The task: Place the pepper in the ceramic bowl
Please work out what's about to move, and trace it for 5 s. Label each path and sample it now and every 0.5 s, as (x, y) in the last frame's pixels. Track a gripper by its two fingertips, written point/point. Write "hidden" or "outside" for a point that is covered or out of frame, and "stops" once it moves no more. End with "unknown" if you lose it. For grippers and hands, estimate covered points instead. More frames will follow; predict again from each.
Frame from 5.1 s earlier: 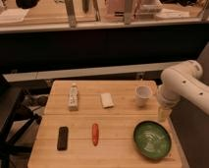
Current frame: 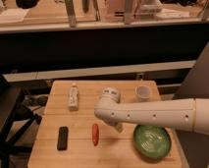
red pepper: (95, 134) (96, 136) (97, 137) (97, 138) (98, 140) (98, 141) (99, 142) (100, 143) (100, 145) (101, 146) (102, 147)
robot's right gripper: (121, 131)/(103, 116) (119, 132)/(101, 118) (118, 134)/(99, 121) (117, 135)/(98, 123) (115, 135)/(96, 124) (114, 136)/(95, 126) (113, 137)/(94, 127) stops

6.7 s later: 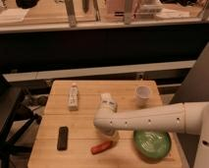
red pepper: (102, 147) (102, 147) (102, 147) (102, 147) (100, 149) (101, 147) (106, 142) (110, 136) (115, 131) (122, 128) (129, 127)
robot's right gripper: (117, 139)/(98, 127) (116, 146)/(97, 134) (111, 152)/(91, 141) (106, 149)/(95, 143) (103, 147)/(100, 145) (103, 144)/(101, 144) (107, 139)/(106, 139) (112, 134)/(110, 133) (116, 129)/(115, 128) (122, 127)/(121, 126) (131, 126)/(130, 125)

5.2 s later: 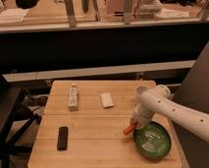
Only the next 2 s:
red pepper: (132, 127) (139, 127) (140, 128) stops
robot's right gripper: (134, 126)/(133, 125) (141, 127)/(140, 126) (142, 127)/(141, 126) stops

